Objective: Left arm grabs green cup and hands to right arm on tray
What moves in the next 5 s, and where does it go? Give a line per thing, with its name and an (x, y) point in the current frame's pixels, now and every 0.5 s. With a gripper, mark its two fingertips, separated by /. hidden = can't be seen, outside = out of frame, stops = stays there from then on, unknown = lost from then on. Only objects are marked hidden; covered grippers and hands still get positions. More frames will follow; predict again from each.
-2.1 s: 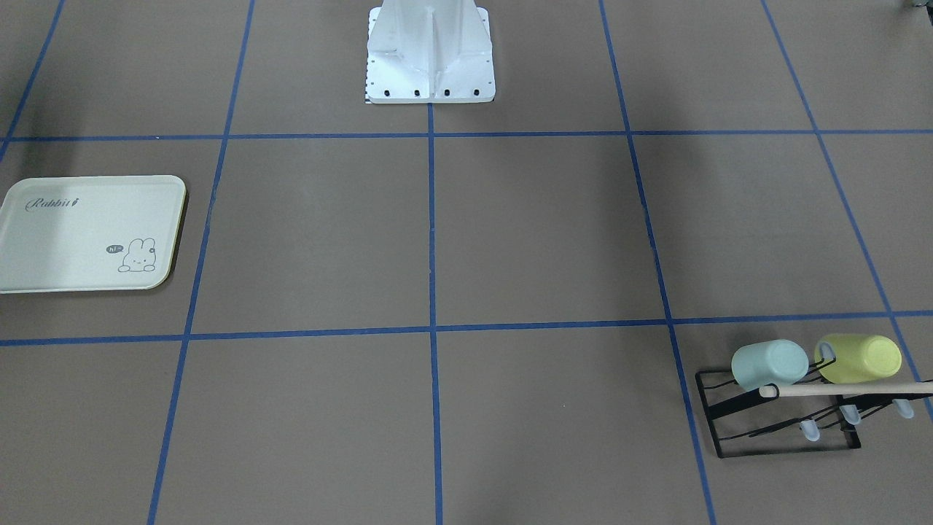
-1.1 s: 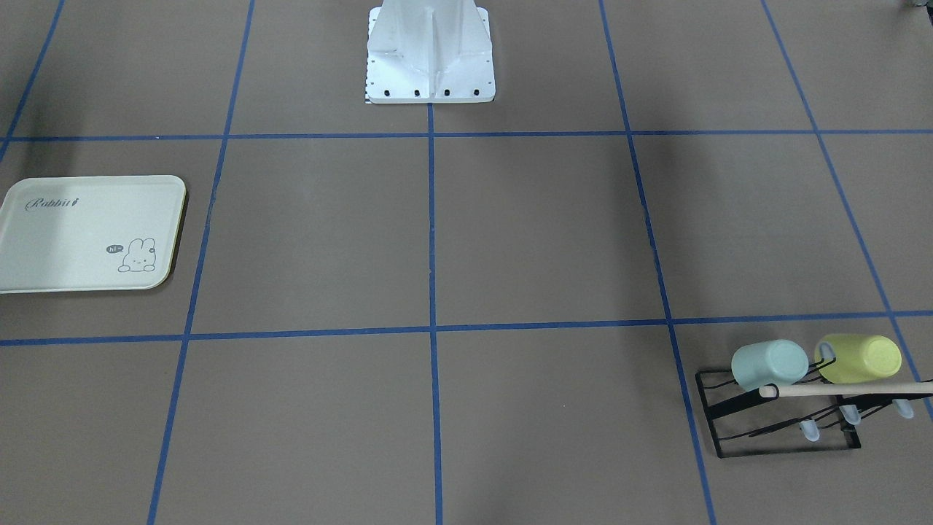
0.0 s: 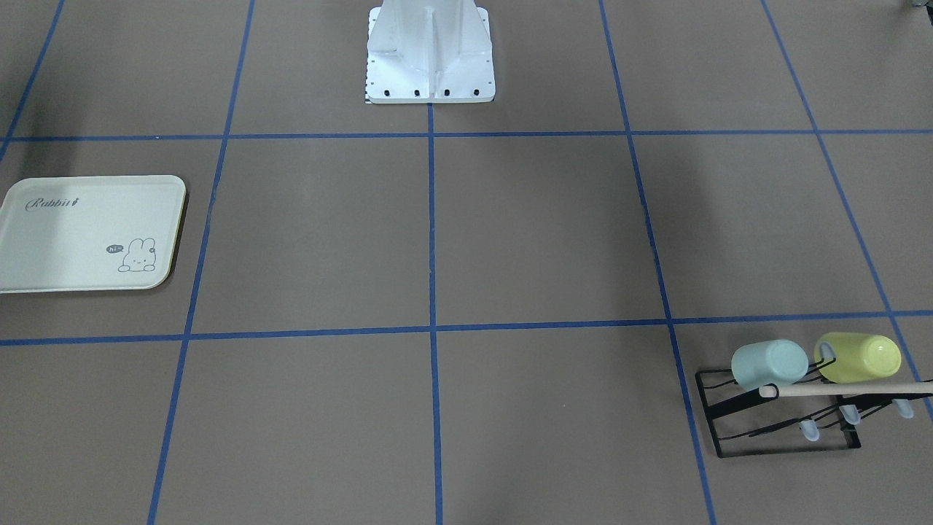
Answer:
pale green cup: (770, 365) (770, 365) (770, 365) (770, 365) (770, 365) (770, 365) (773, 365) (777, 366) (780, 361) (781, 322) (783, 284)
robot's left gripper: outside outside/(896, 292) (870, 334)/(805, 321) (826, 345)/(761, 338) (810, 350)/(746, 343) (809, 359)/(744, 353) (808, 362)/(745, 356) (800, 364)/(754, 359) (817, 364)/(769, 359) (833, 316)/(782, 311) (819, 275)/(769, 270)

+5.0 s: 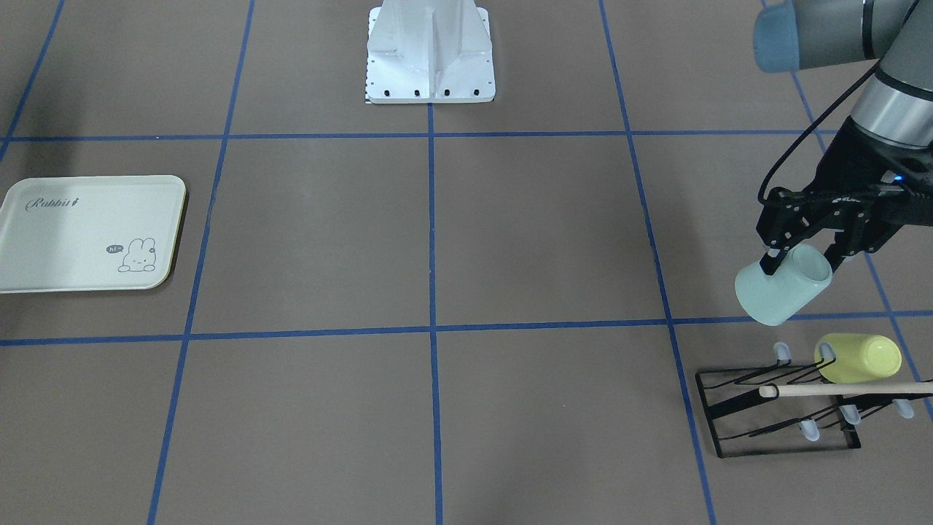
pale green cup: (783, 284) (718, 259) (654, 233) (590, 181) (527, 125) (486, 95) (454, 76) (429, 61) (412, 51) stops
robot's left gripper: (819, 275)/(769, 270) (783, 262)/(743, 259) (684, 225)/(658, 216) (622, 180)/(605, 169) (551, 122)/(537, 106) (484, 70)/(469, 50) (464, 59)/(453, 38) (453, 68)/(441, 50) (436, 58)/(423, 39) stops
robot's right gripper: outside outside outside (29, 162)/(5, 188) (110, 109)/(97, 151) (204, 71)/(205, 122) (240, 7)/(266, 71) outside/(315, 59) (368, 13)/(374, 65) (382, 11)/(384, 62) (388, 8)/(388, 55)

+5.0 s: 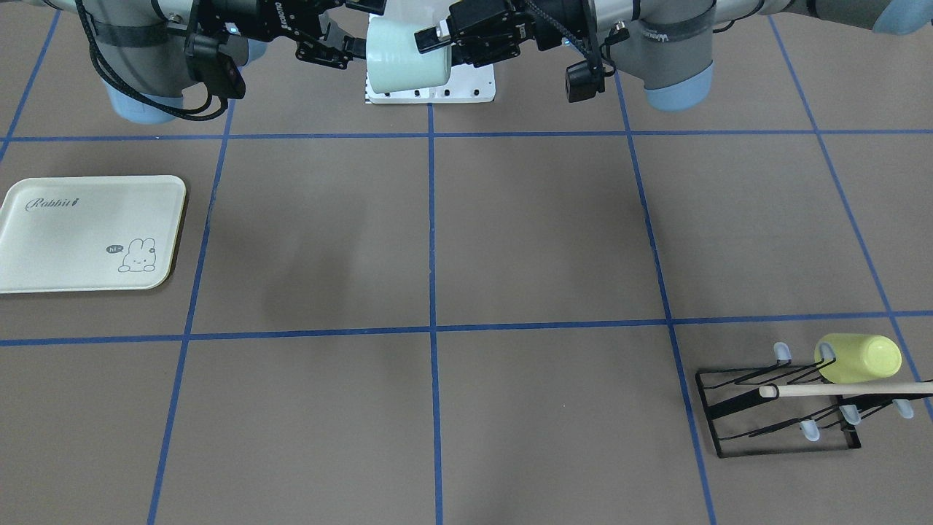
pale green cup: (407, 55) (405, 66) (383, 87) (340, 120) (255, 176) (171, 225) (131, 218) (91, 211) (58, 207) (68, 213) (77, 219)
robot's left gripper: (432, 62)/(418, 44) (430, 60)/(416, 40) (451, 80)/(427, 45) (479, 118)/(448, 89) (545, 166)/(505, 147) (659, 229)/(611, 212) (806, 250)/(753, 230) (887, 231)/(831, 212) outside/(908, 193) outside outside
robot's right gripper: (388, 8)/(388, 55) (398, 41)/(398, 51) (392, 49)/(391, 53) (345, 102)/(344, 104) (263, 167)/(262, 168) (185, 216)/(183, 216) (94, 229)/(92, 229) (61, 215)/(59, 215) (75, 198)/(73, 198) (95, 211)/(74, 213) (82, 213)/(17, 217)

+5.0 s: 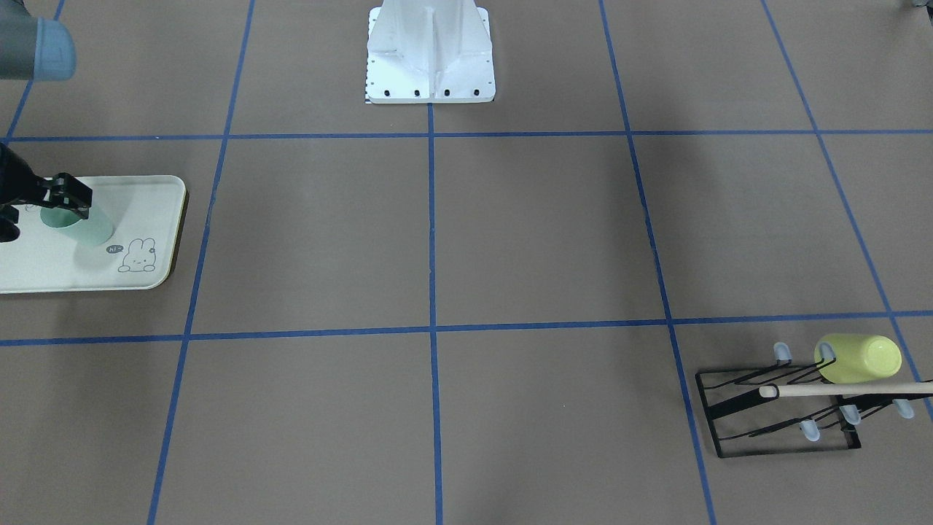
robot's right gripper: (82, 213)/(17, 217) outside outside stops

